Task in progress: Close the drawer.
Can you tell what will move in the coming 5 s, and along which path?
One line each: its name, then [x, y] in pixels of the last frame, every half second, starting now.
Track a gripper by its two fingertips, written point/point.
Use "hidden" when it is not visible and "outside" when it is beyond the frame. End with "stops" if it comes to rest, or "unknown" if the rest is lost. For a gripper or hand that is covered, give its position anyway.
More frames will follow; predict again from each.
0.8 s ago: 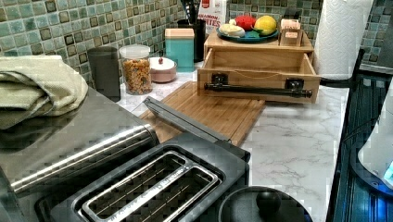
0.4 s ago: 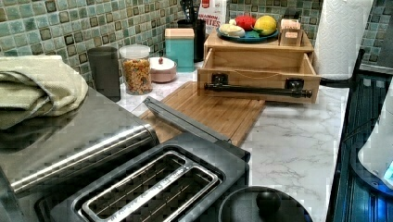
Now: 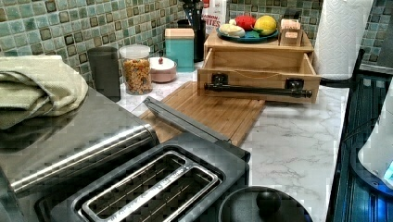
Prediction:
wooden drawer with black handle: [258, 74] [258, 74] [258, 74] [258, 74] [258, 74] [258, 74] [258, 73] [257, 72] [257, 65] [257, 56] [257, 54]
black robot gripper: [196, 29]/[197, 28] [199, 52]/[200, 50] [205, 73]/[207, 71] [217, 91]/[218, 89] [228, 97]/[229, 95] [236, 105]/[237, 102] [245, 102]/[245, 100] [252, 97]/[253, 95] [253, 89]/[253, 87] [254, 78]/[255, 76] [253, 75]/[254, 72]

